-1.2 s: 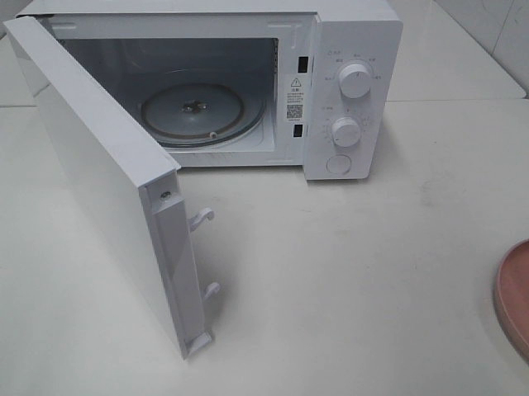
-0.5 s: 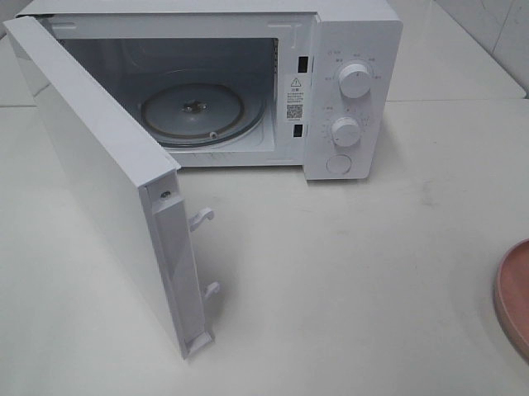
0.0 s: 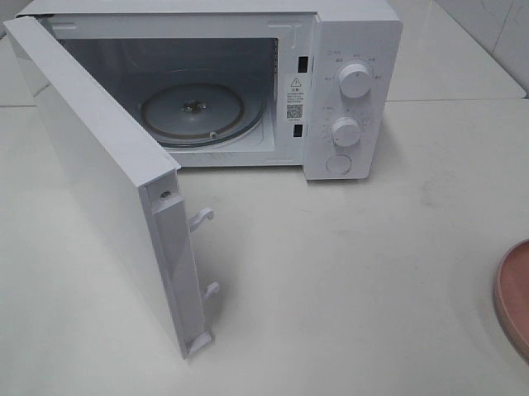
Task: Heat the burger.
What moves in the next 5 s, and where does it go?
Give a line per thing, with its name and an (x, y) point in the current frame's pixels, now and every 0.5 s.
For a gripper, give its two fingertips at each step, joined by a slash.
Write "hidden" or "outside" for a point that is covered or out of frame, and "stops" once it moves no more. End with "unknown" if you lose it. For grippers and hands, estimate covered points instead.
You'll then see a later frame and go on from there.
white microwave door: (104, 175) (104, 175) (104, 175) (104, 175) (104, 175) (104, 175) (104, 175) (139, 146) (167, 115) (174, 105) (174, 101)
black robot gripper: outside outside outside outside outside outside (65, 144)/(74, 187) (121, 124)/(135, 162) (186, 98)/(207, 129) (232, 84)/(258, 108) (260, 88)/(289, 107)

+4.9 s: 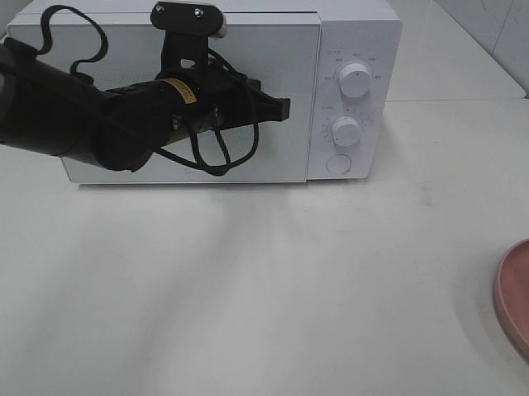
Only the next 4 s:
black robot gripper: (260, 88)/(288, 108) (264, 88)/(292, 104) (262, 215)/(265, 228) (232, 290)/(222, 305) (149, 257)/(137, 273) outside outside outside outside

